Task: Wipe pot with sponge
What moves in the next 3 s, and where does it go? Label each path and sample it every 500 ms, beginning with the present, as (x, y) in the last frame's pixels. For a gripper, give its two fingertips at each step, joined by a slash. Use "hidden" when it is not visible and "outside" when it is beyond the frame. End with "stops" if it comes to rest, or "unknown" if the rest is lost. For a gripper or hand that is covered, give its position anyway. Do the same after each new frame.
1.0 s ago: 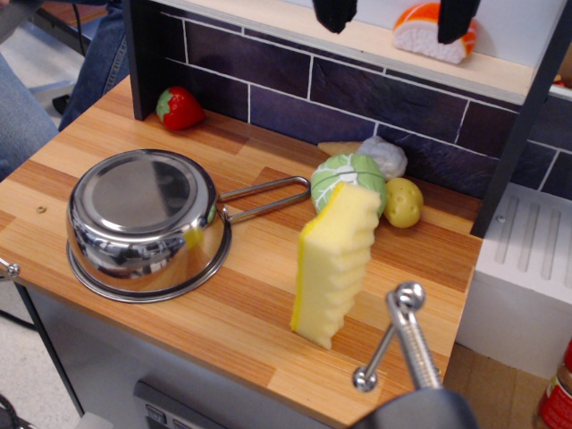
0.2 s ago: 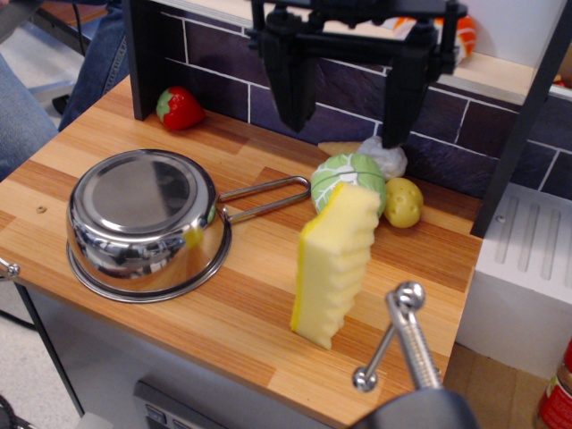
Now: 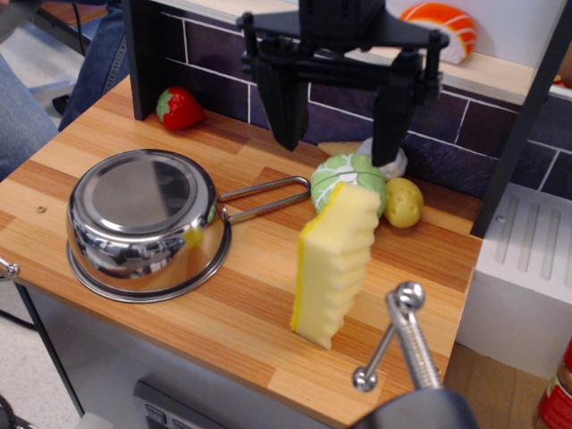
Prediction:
yellow sponge: (333, 263) (333, 263) (333, 263) (302, 238) (263, 181) (179, 161) (139, 162)
black robot gripper: (290, 149)/(381, 165) (293, 181)/(377, 200) (297, 220)/(375, 243) (270, 199)/(328, 216) (231, 139)/(273, 151) (131, 120)/(169, 132) (79, 126)/(116, 137)

